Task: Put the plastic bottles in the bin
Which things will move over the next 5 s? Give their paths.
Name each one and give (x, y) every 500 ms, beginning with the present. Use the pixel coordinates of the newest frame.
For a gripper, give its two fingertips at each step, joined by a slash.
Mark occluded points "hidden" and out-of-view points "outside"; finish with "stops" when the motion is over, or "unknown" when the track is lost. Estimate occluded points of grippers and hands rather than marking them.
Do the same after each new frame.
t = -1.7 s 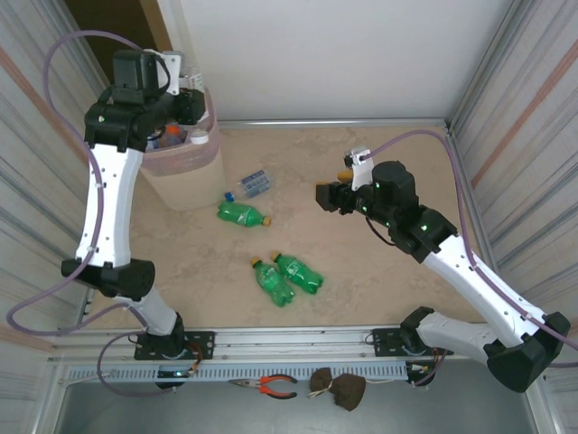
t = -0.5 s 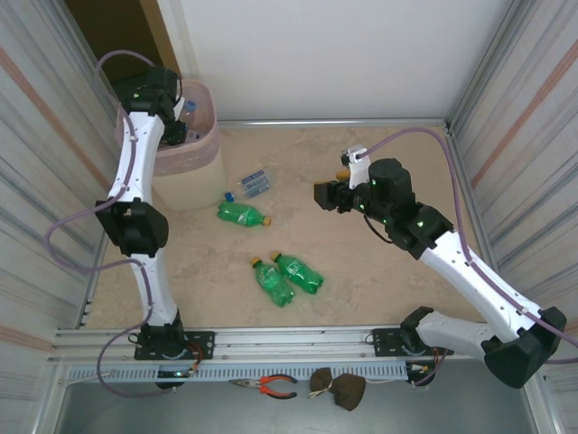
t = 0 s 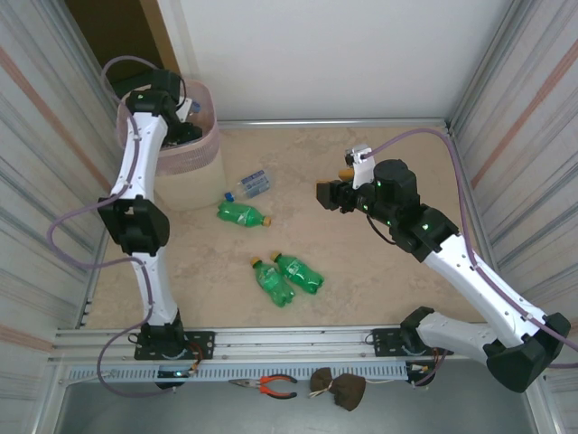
green bottle with yellow cap: (299, 273) (299, 273) (299, 273) (299, 273) (299, 273) (299, 273) (300, 271) (304, 269) (308, 244) (310, 213) (313, 186)
robot's left gripper: (167, 139)/(193, 144) (165, 119)/(192, 122) (175, 120)/(201, 120) (186, 133)/(209, 130) (183, 140)/(206, 137) (185, 140)/(207, 138) (195, 140)/(217, 138) (197, 139)/(219, 137) (205, 141)/(226, 140) (245, 155)/(262, 158) (279, 157)/(293, 168)
robot's right gripper: (319, 182)/(339, 174) (317, 185)/(337, 176) (305, 205)/(323, 195) (296, 252)/(312, 237) (297, 278)/(313, 260) (296, 284)/(311, 265) (298, 284)/(312, 268) (300, 281)/(314, 268) (305, 271)/(321, 262) (301, 225)/(318, 219) (300, 199)/(315, 189)

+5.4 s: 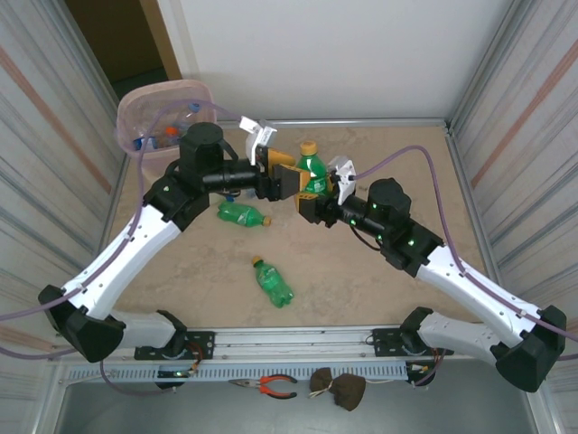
green bottle with yellow cap: (312, 175) (310, 174) (308, 173) (294, 164) (247, 133) (196, 102) (175, 100) (176, 123) (171, 138) stops
robot's left gripper: (296, 163)/(309, 178) (314, 169)/(326, 182) (313, 170)/(325, 183) (302, 165)/(315, 176) (245, 124)/(262, 129) (183, 92)/(201, 92) (166, 93)/(186, 93) (172, 122)/(191, 122) (176, 141)/(195, 141) (172, 139)/(199, 138) (163, 122)/(193, 123)
robot's right gripper: (297, 193)/(311, 180) (294, 190)/(309, 175) (294, 191)/(309, 176) (292, 192)/(312, 170) (299, 191)/(321, 168) (302, 190)/(325, 167) (303, 191)/(326, 167) (303, 192)/(326, 168) (304, 191)/(327, 168) (303, 191)/(326, 168) (291, 196)/(311, 174)

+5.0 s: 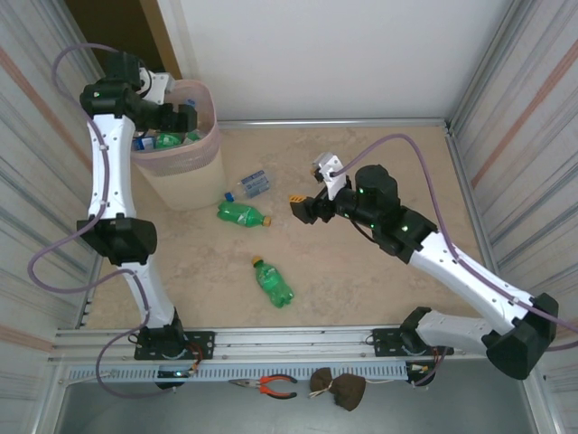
green bottle with yellow cap: (242, 214) (242, 214) (242, 214) (241, 216) (238, 220) (246, 203) (262, 160) (282, 118) (302, 101) (303, 105) (304, 106)
robot's left gripper: (163, 122)/(193, 123) (167, 137)/(196, 136) (167, 150)/(196, 149) (167, 154)/(196, 153) (167, 154)/(196, 153) (171, 148)/(199, 147) (184, 123)/(205, 128) (229, 104)/(245, 130) (268, 94)/(280, 131) (306, 98)/(312, 141) (315, 105)/(318, 142)
robot's right gripper: (291, 196)/(312, 173) (277, 218)/(287, 197) (266, 227)/(271, 207) (260, 231)/(262, 215) (259, 232)/(260, 223) (265, 223)/(267, 215) (277, 188)/(281, 179) (287, 152)/(292, 142) (300, 139)/(306, 127) (298, 147)/(303, 133) (299, 148)/(305, 134)

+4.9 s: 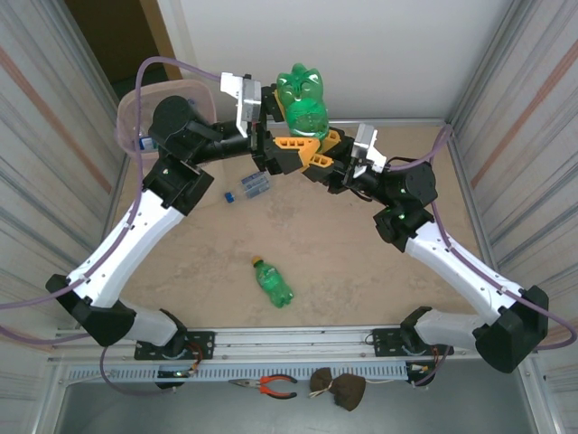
green bottle with yellow cap: (303, 106) (306, 107) (307, 108) (309, 111) (254, 86) (204, 75) (182, 96) (192, 112) (190, 124) (190, 132) (190, 133)
robot's left gripper: (314, 104)/(318, 143) (319, 109)/(320, 140) (320, 110)/(321, 140) (321, 112)/(322, 141) (281, 86)/(294, 107) (185, 76)/(205, 83) (181, 102)/(196, 99) (194, 122)/(206, 115) (191, 131)/(210, 123) (184, 111)/(201, 107) (200, 119)/(206, 118)
robot's right gripper: (299, 148)/(304, 134) (300, 150)/(306, 135) (301, 150)/(307, 136) (303, 165)/(314, 139) (319, 178)/(334, 153) (317, 179)/(330, 155) (316, 179)/(330, 155) (323, 181)/(338, 157) stops

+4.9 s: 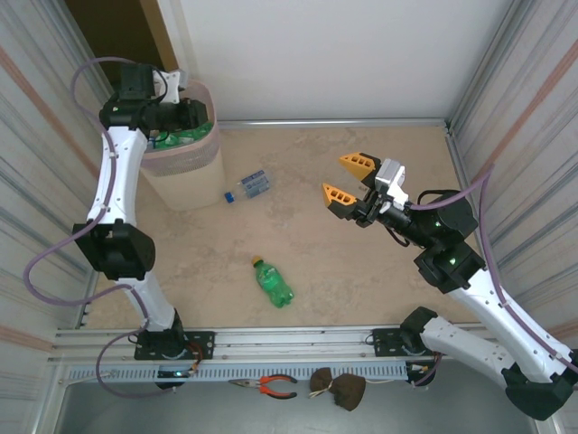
clear bottle with blue cap and label: (251, 185) (251, 185) (251, 185) (251, 185) (251, 185) (251, 185) (251, 185) (253, 190) (256, 194) (260, 188) (255, 156)
robot's left gripper: (200, 116)/(207, 115) (204, 135)/(208, 134) (199, 123)/(205, 122) (225, 105)/(236, 110) (271, 140)/(283, 153) (262, 163)/(277, 183) (251, 172)/(265, 191) (254, 182)/(267, 197) (258, 185)/(268, 197) (264, 181)/(275, 190) (265, 140)/(277, 150)

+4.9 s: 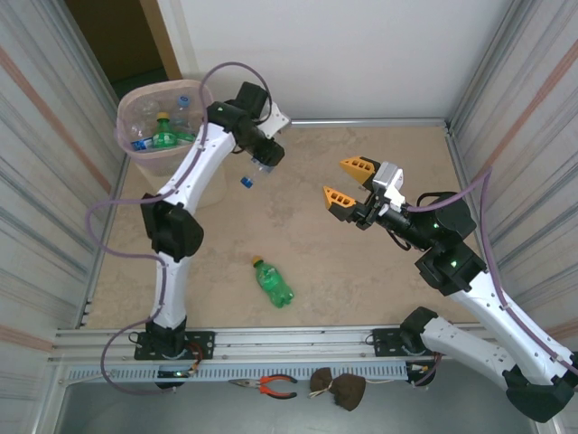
clear bottle with blue cap and label: (262, 165) (229, 122) (200, 94) (175, 89) (191, 107) (194, 121) (196, 122) (195, 119) (196, 127) stops
robot's left gripper: (266, 149)/(278, 158) (243, 103)/(258, 113) (168, 74)/(185, 78) (164, 78)/(178, 76) (183, 98)/(193, 94) (191, 115)/(202, 111) (185, 117)/(204, 110) (189, 90)/(198, 88) (202, 113)/(208, 111) (200, 106)/(206, 103) (193, 90)/(201, 89)

